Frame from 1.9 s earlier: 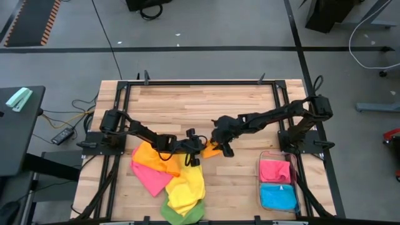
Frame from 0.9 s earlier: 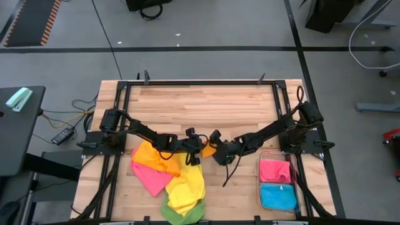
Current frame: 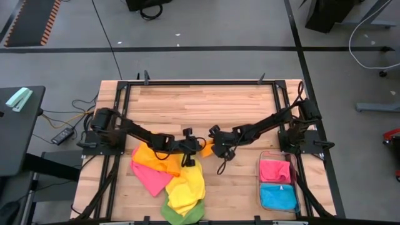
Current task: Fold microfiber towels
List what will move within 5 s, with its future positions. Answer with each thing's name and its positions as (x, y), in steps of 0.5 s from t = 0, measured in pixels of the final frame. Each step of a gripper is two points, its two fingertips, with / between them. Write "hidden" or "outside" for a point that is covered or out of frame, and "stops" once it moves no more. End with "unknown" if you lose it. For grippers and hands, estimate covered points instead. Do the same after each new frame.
small orange towel: (211, 148) (220, 164) (233, 174) (255, 174) (272, 172) (276, 171) (280, 169) (284, 169) (287, 169) (282, 169) (276, 168)
robot's right gripper: (213, 147)/(212, 145) (221, 163)/(220, 162) (236, 180)/(235, 178) (256, 178)/(256, 177) (277, 181)/(279, 180) (286, 178)/(289, 177) (280, 171)/(282, 171) (283, 172)/(285, 172) (287, 172)/(289, 172) (277, 172)/(281, 170) (271, 170)/(279, 166)

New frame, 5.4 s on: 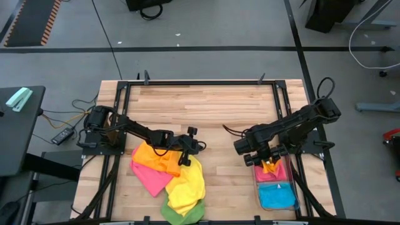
small orange towel: (271, 167) (270, 167) (279, 166) (287, 164) (283, 164) (276, 165) (269, 165) (267, 165) (265, 165) stops
folded pink towel: (271, 170) (271, 170) (272, 170) (272, 170) (269, 170) (265, 169) (261, 169) stops
robot's right gripper: (265, 169)/(274, 166) (265, 168)/(270, 167) (276, 166)/(279, 166) (285, 166)/(287, 166) (275, 169)/(282, 168) (269, 169)/(279, 165) (263, 168)/(274, 164) (259, 167)/(271, 163) (258, 166)/(269, 163) (257, 160)/(268, 156) (256, 163)/(267, 159)

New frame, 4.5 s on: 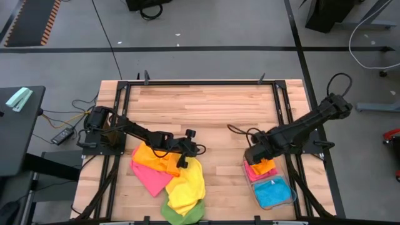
small orange towel: (262, 165) (262, 165) (262, 164) (259, 163) (256, 160) stops
robot's right gripper: (257, 160)/(268, 156) (256, 163)/(267, 159) (256, 170)/(265, 166) (251, 156)/(259, 150) (249, 153)/(254, 145) (256, 167)/(252, 156) (262, 167)/(255, 156) (267, 174)/(261, 163) (268, 175)/(263, 166) (271, 170)/(268, 161) (264, 165)/(260, 158)

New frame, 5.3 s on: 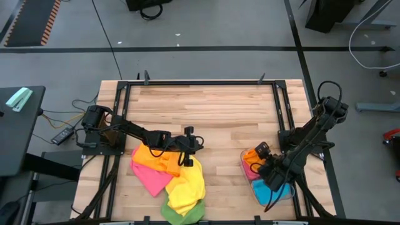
robot's right gripper: (267, 164)/(261, 155) (261, 165)/(251, 157) (257, 160)/(248, 152) (256, 159)/(248, 149) (254, 156)/(249, 150) (250, 153)/(250, 152) (253, 153)/(253, 152) (260, 162)/(258, 158) (262, 165)/(259, 158) (262, 169)/(261, 161) (260, 170)/(260, 162)

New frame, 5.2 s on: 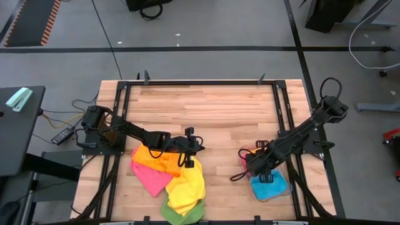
robot's left gripper: (205, 148)/(205, 149) (205, 149)/(205, 150) (205, 150)/(205, 151) (205, 151)/(205, 152) (205, 151)/(205, 152) (203, 159)/(203, 160) (189, 169)/(189, 171) (196, 178)/(196, 183) (199, 193)/(198, 202) (203, 193)/(202, 202) (201, 191)/(201, 193)
robot's right gripper: (260, 169)/(260, 161) (263, 162)/(263, 154) (263, 165)/(264, 160) (261, 163)/(262, 159) (262, 158)/(263, 153) (237, 164)/(236, 159) (223, 164)/(221, 159) (222, 164)/(220, 159) (220, 162)/(219, 157) stops

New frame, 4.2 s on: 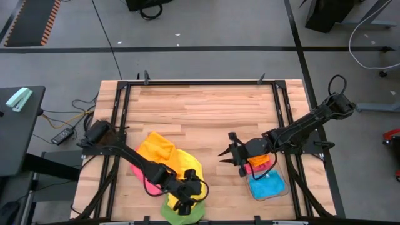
yellow towel: (186, 182) (186, 181) (187, 180) (188, 179) (195, 159) (199, 148) (203, 143) (205, 139) (208, 136) (206, 133) (205, 128)
large orange towel: (157, 154) (157, 154) (158, 153) (158, 152) (162, 149) (164, 149) (165, 149) stops
large pink towel: (151, 171) (152, 171) (153, 170) (154, 169) (160, 166) (163, 166) stops
robot's left gripper: (201, 193)/(200, 202) (202, 192)/(201, 200) (201, 185)/(201, 186) (204, 157)/(203, 158) (211, 131)/(211, 133) (214, 120)/(215, 122) (212, 115)/(212, 116) (210, 111)/(211, 113) (211, 112)/(211, 113) (209, 107)/(209, 108) (210, 107)/(210, 108)
robot's right gripper: (219, 161)/(218, 156) (218, 160)/(217, 155) (220, 164)/(218, 159) (222, 171)/(220, 167) (219, 164)/(218, 159) (212, 143)/(212, 134) (218, 132)/(218, 123) (223, 117)/(225, 109) (219, 123)/(220, 114) (215, 127)/(216, 118) (214, 120)/(216, 111)

